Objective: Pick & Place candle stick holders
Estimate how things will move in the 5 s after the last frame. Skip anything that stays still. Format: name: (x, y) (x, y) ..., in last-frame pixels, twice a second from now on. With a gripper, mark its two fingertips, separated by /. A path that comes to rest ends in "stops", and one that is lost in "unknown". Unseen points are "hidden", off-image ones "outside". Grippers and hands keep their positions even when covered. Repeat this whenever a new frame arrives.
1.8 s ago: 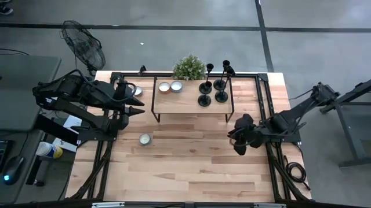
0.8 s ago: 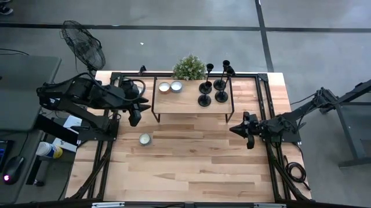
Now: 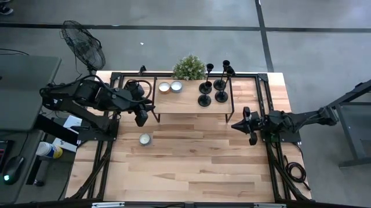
robot's left gripper: (152, 102)/(155, 106) (152, 101)/(155, 105) (149, 102)/(152, 106) (138, 113)/(143, 115) (139, 127)/(144, 128) (137, 133)/(142, 134) (137, 136)/(142, 137) stops

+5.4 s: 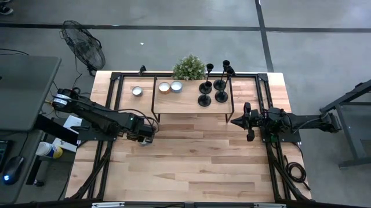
gray tin candle: (145, 140) (145, 139) (145, 139) (146, 129) (153, 116) (162, 110) (172, 106) (178, 103) (179, 100) stops
robot's left gripper: (138, 139)/(140, 140) (139, 141)/(139, 141) (140, 138)/(140, 138) (141, 127)/(141, 127) (148, 112)/(148, 112) (161, 100)/(161, 100) (168, 100)/(168, 100) (175, 96)/(175, 96) (178, 94)/(178, 94) stops

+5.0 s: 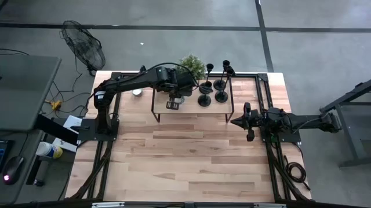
robot's left gripper: (179, 92)/(179, 92) (178, 93)/(178, 93) (178, 92)/(178, 92) (178, 94)/(178, 94) (178, 94)/(178, 94) (180, 94)/(180, 94) (180, 93)/(180, 93) (178, 90)/(179, 92) (168, 81)/(169, 83) (136, 69)/(138, 71) (133, 81)/(138, 82)

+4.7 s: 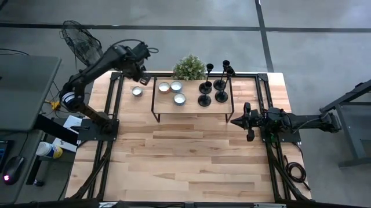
silver tin candle: (137, 92) (137, 92) (137, 92) (137, 92) (137, 92) (137, 92) (137, 91) (135, 86) (134, 79) (138, 73) (149, 82)
robot's left gripper: (134, 77)/(137, 78) (130, 83)/(136, 83) (131, 83)/(137, 83) (131, 86)/(136, 86) (131, 87)/(135, 87) (130, 88)/(135, 89) (132, 89)/(132, 89) (133, 89)/(133, 89) (130, 79)/(130, 79) (132, 70)/(132, 70) (144, 78)/(144, 78)

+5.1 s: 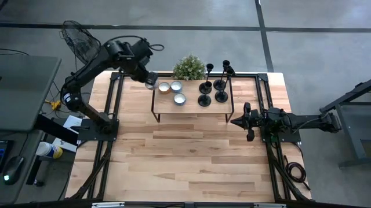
silver tin candle: (151, 84) (161, 94) (165, 96) (165, 98) (164, 99) stops
robot's left gripper: (146, 80)/(146, 80) (155, 90)/(155, 90) (161, 94)/(161, 94) (158, 94)/(158, 94) (159, 95)/(159, 95) (160, 97)/(160, 97) stops

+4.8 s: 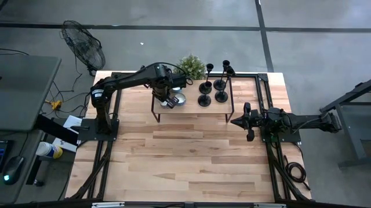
robot's left gripper: (161, 98)/(161, 98) (161, 97)/(161, 97) (160, 97)/(162, 98) (159, 94)/(161, 96) (175, 91)/(177, 94) (187, 102)/(187, 105) (163, 107)/(163, 110) (153, 122)/(152, 125) (150, 125)/(149, 128) (145, 122)/(144, 125) (145, 123)/(145, 126)

